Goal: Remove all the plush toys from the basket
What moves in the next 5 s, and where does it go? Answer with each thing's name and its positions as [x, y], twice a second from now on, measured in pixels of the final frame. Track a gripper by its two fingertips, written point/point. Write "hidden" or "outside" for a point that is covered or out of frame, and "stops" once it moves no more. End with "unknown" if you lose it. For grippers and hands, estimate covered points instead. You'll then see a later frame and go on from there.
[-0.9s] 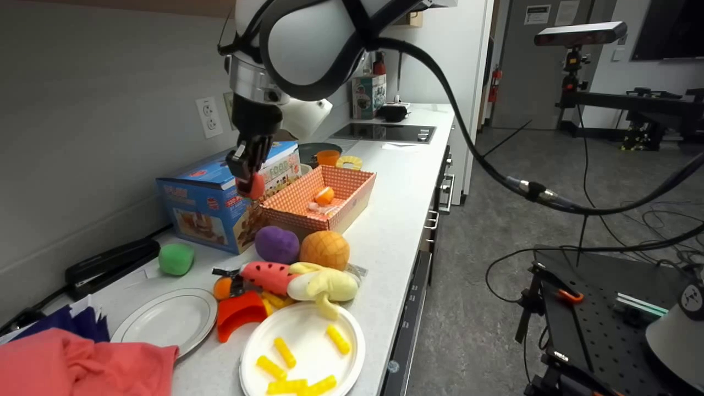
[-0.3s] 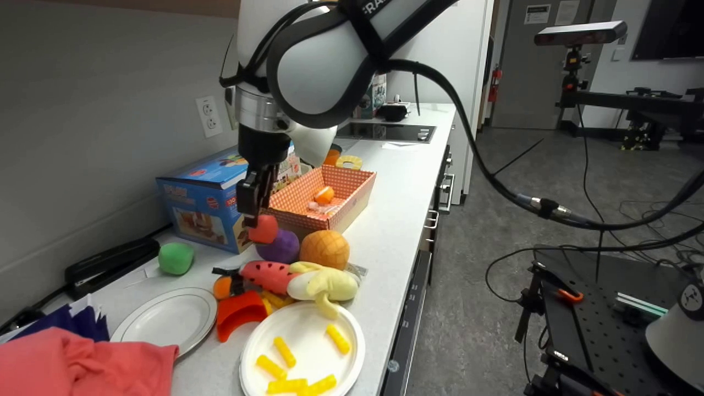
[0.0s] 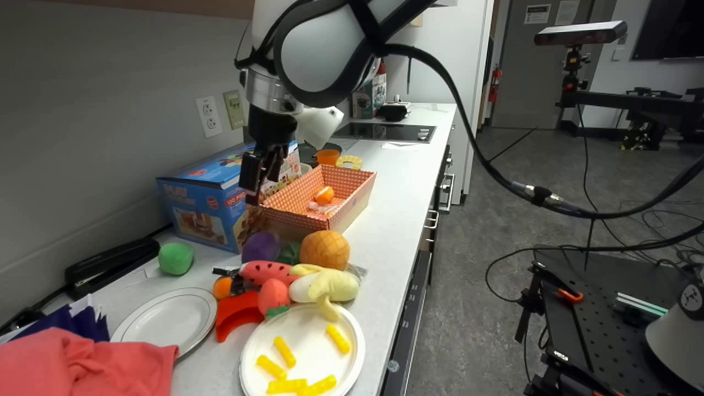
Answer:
red strawberry plush: [274, 298] [302, 326] [306, 321] stops
small orange plush fruit: [324, 196] [324, 196] [324, 196] [324, 196] [324, 196] [311, 191] [298, 187] [283, 202] [273, 217] [278, 232] [282, 246]
gripper: [272, 181]/[253, 202] [306, 159]/[289, 176] [324, 177]/[307, 194] [326, 180]/[308, 198] [332, 188]/[315, 205] [322, 191]/[313, 199] [296, 179]/[293, 181] [268, 178]/[265, 181] [282, 213]/[279, 221] [294, 206]/[284, 228] [298, 184]/[285, 208]

